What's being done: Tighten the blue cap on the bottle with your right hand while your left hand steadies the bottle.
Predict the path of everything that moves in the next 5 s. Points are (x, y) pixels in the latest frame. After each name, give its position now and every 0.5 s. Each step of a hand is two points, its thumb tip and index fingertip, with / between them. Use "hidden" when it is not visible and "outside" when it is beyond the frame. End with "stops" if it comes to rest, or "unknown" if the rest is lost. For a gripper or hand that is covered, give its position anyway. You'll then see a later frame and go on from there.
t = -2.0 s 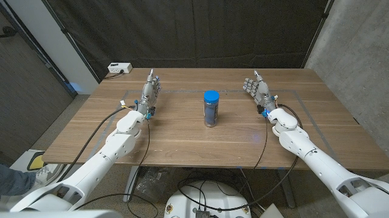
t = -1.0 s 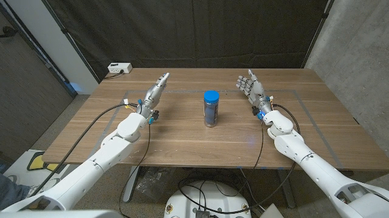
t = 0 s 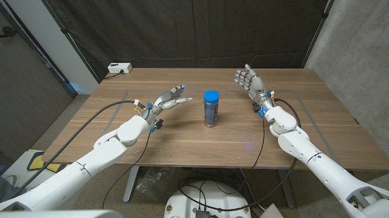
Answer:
left robot hand: (193, 99)/(184, 85) (196, 106)/(186, 91) (199, 106)/(189, 90) (200, 110)/(192, 93) (198, 116)/(192, 95) (202, 116)/(195, 95) (207, 117)/(201, 97) (210, 117)/(204, 97) (213, 116)/(206, 97) (215, 116)/(209, 97) (218, 115)/(212, 97)
right robot hand: (246, 64)/(237, 71) (246, 65)/(236, 71) (250, 63)/(238, 69) (252, 65)/(241, 69) (253, 69)/(241, 72) (253, 73)/(241, 76) (253, 75)/(241, 78) stops

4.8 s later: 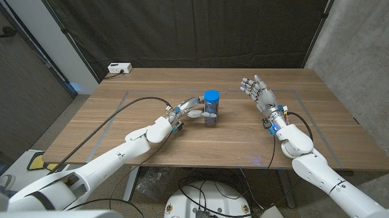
bottle with blue cap: (211, 108) (212, 107) (213, 105) (214, 103) (211, 99) (205, 93) (200, 88) (196, 85) (197, 84) (198, 85) (202, 87)
left robot hand: (216, 116)/(211, 97) (219, 114)/(214, 97) (222, 112)/(217, 96) (223, 110)/(218, 94) (219, 105)/(216, 90) (214, 99)/(211, 86) (209, 94)/(207, 81) (206, 91)/(204, 79) (206, 89)/(205, 77) (208, 89)/(207, 78) (211, 91)/(210, 80)
right robot hand: (256, 75)/(243, 79) (256, 75)/(243, 79) (257, 75)/(245, 78) (259, 73)/(246, 76) (255, 71)/(243, 74) (249, 68)/(236, 72) (242, 66)/(229, 70) (231, 64)/(219, 68) (227, 62)/(215, 67) (225, 61)/(214, 65) (223, 60)/(212, 65)

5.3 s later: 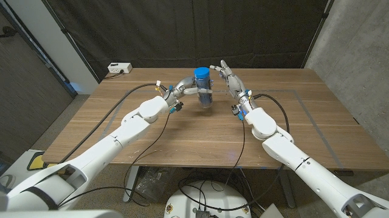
right robot hand: (222, 60)/(210, 67) (222, 59)/(211, 66) (222, 60)/(210, 67) (221, 61)/(210, 68) (220, 61)/(209, 69) (221, 62)/(209, 70) (223, 61)/(210, 69) (223, 62)/(210, 71) (224, 66)/(211, 75) (225, 67)/(213, 77) (226, 67)/(216, 73)

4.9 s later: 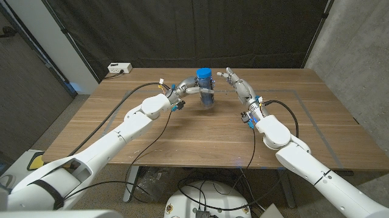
right robot hand: (227, 68)/(217, 73) (223, 66)/(214, 72) (221, 63)/(211, 70) (220, 63)/(210, 70) (220, 63)/(210, 70) (221, 62)/(210, 70) (221, 62)/(210, 70) (222, 62)/(211, 70) (224, 62)/(211, 71) (226, 64)/(212, 75) (228, 64)/(216, 71)

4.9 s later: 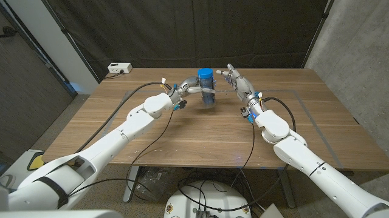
right robot hand: (229, 64)/(216, 71) (225, 63)/(213, 71) (221, 62)/(210, 70) (218, 62)/(207, 70) (219, 62)/(208, 70) (220, 62)/(209, 71) (221, 63)/(209, 72) (223, 65)/(211, 75) (224, 66)/(212, 77) (227, 67)/(215, 76) (225, 67)/(215, 74)

